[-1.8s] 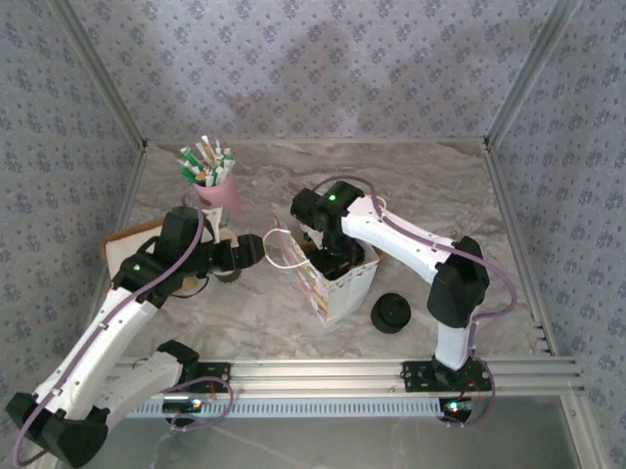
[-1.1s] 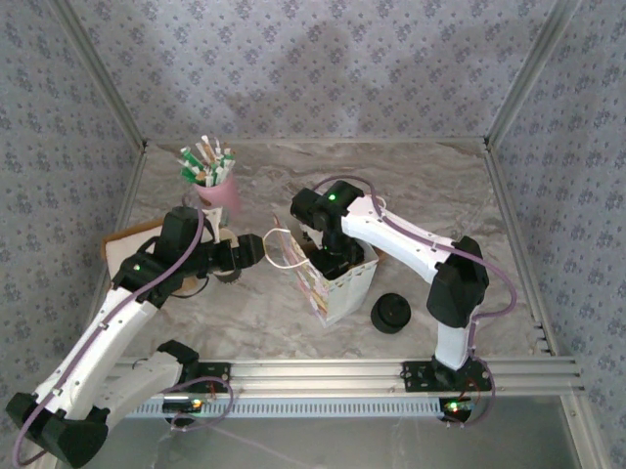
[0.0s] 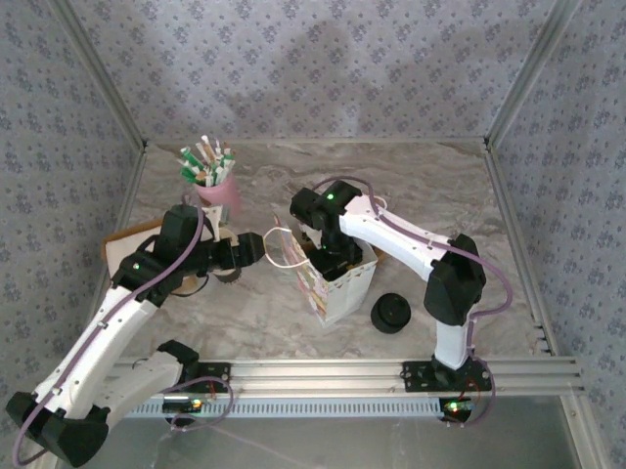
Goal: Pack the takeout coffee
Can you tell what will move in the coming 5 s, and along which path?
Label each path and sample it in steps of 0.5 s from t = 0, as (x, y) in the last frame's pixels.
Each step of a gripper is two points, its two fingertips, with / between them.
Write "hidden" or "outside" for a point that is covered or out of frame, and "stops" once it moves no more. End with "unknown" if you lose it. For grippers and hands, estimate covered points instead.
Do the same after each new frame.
robot's left gripper: (234, 251)/(262, 245) (222, 239)/(251, 235) (239, 219)/(270, 226) (257, 223)/(288, 235) stops

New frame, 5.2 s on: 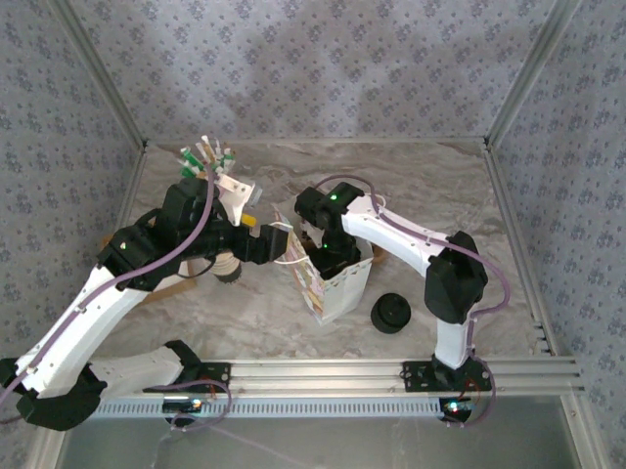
robot's left gripper: (256, 223)/(287, 235) (256, 223)/(287, 236) (256, 225)/(287, 237) (255, 225)/(286, 238) (245, 232)/(277, 240) (241, 236)/(274, 242) (241, 238)/(274, 243) (241, 240)/(273, 244) (240, 239)/(272, 244) (236, 238)/(268, 242) (226, 235)/(258, 238)
robot's right gripper: (321, 282)/(341, 273) (320, 283)/(341, 273) (319, 283)/(342, 272) (318, 283)/(342, 270) (318, 281)/(344, 267) (315, 279)/(343, 264) (314, 279)/(344, 262) (314, 275)/(345, 258) (313, 269)/(346, 252) (315, 260)/(349, 244) (315, 249)/(350, 233)

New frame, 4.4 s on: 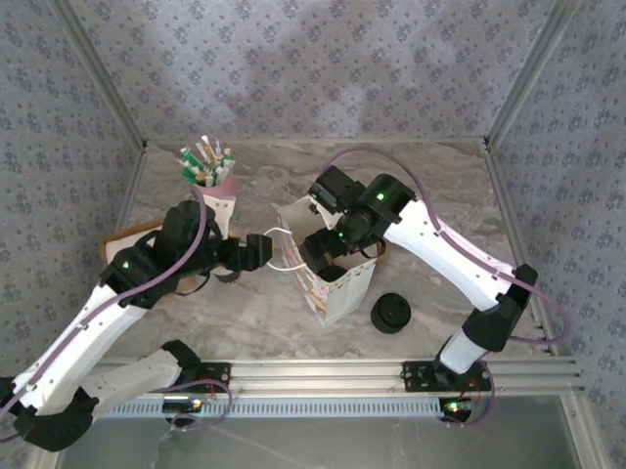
coffee cup with black lid: (331, 276) (331, 276) (331, 276) (331, 276) (331, 276) (331, 276) (330, 276) (330, 276) (324, 276) (316, 275) (314, 275)
robot's left gripper: (237, 239)/(269, 243) (228, 235)/(259, 239) (221, 236)/(252, 239) (213, 252)/(241, 253) (212, 278)/(233, 276) (237, 283)/(251, 281) (262, 267)/(275, 264) (267, 244)/(279, 241) (265, 233)/(276, 229) (259, 221)/(271, 216) (241, 221)/(261, 212)
robot's right gripper: (315, 261)/(349, 244) (315, 250)/(350, 235) (322, 238)/(356, 224) (366, 215)/(395, 211) (417, 227)/(433, 230) (409, 262)/(423, 267) (390, 273)/(405, 278) (374, 277)/(389, 281) (363, 280)/(378, 283) (352, 285)/(369, 287) (380, 275)/(400, 279)

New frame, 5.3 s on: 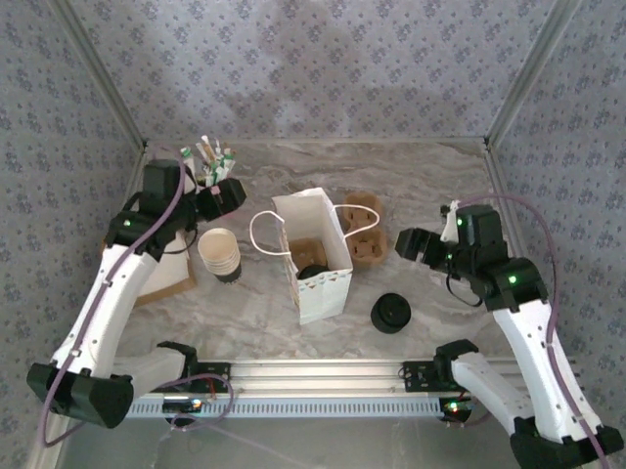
green wrapped straw: hidden (201, 186) (201, 186) (201, 186) (202, 186) (200, 182) (190, 164) (176, 123) (241, 159) (290, 190) (286, 203)
robot's left gripper: (208, 206)/(239, 191) (163, 191)/(187, 173) (177, 186)/(188, 178) (184, 181)/(190, 177) (191, 178)/(192, 178) (189, 173)/(189, 173) (170, 152)/(170, 152) (156, 133)/(156, 133) (211, 153)/(211, 153) (266, 193)/(266, 193) (260, 207)/(260, 207)
robot's right gripper: (399, 242)/(427, 251) (380, 169)/(407, 182) (356, 147)/(381, 159) (354, 148)/(379, 160) (354, 147)/(378, 160) (352, 150)/(376, 162) (349, 153)/(373, 163) (358, 159)/(384, 166) (367, 173)/(393, 179) (370, 182)/(396, 188) (369, 184)/(395, 190)

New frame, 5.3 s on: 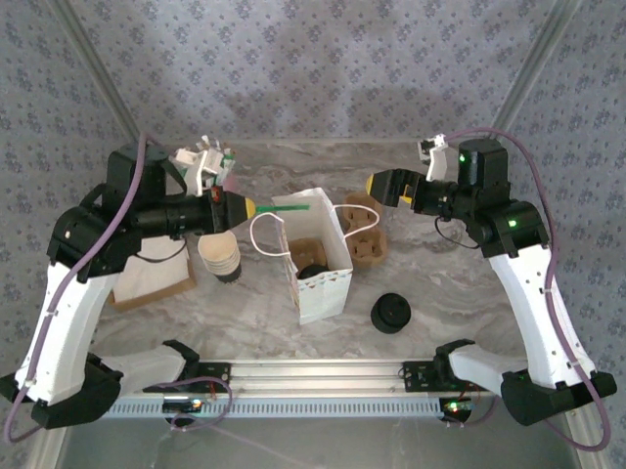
green wrapped straw: (277, 208) (285, 208) (291, 207) (306, 217) (309, 224) (312, 237) (323, 257) stops
robot's left gripper: (253, 209)/(253, 209) (260, 206)/(260, 206) (275, 203)/(275, 203) (298, 206)/(298, 206) (301, 206)/(301, 206) (290, 201)/(309, 203) (248, 186)/(285, 185) (164, 216)/(200, 197) (136, 268)/(165, 238) (126, 275)/(144, 255) (131, 267)/(144, 252)
robot's right gripper: (369, 184)/(395, 190) (369, 185)/(395, 191) (367, 187)/(393, 193) (362, 188)/(387, 194) (339, 210)/(365, 209) (329, 222)/(355, 216) (320, 221)/(347, 213) (300, 225)/(327, 211) (250, 204)/(278, 190) (231, 201)/(261, 188) (231, 201)/(262, 188)

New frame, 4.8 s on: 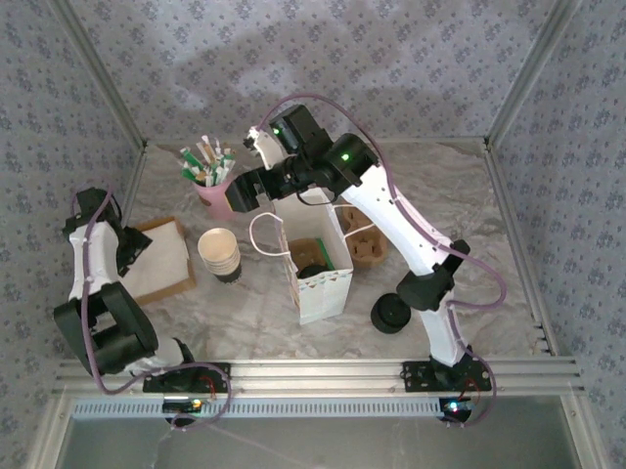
white paper napkin: (147, 261) (147, 261) (147, 261) (147, 261) (147, 261) (148, 260) (149, 259) (143, 250) (139, 241) (153, 200) (192, 173)
robot's left gripper: (129, 267)/(143, 250) (134, 269)/(147, 256) (142, 258)/(155, 245) (140, 258)/(155, 245) (136, 258)/(148, 246) (144, 261)/(150, 255) (145, 255)/(145, 255) (136, 243)/(136, 243) (130, 230)/(130, 230) (139, 186)/(139, 186) (185, 164)/(185, 164)
robot's right gripper: (231, 202)/(261, 189) (234, 198)/(264, 187) (234, 199)/(264, 189) (234, 199)/(264, 189) (234, 199)/(264, 189) (234, 199)/(264, 189) (235, 200)/(264, 190) (235, 200)/(265, 190) (235, 201)/(265, 191) (243, 202)/(273, 188) (239, 209)/(261, 187)

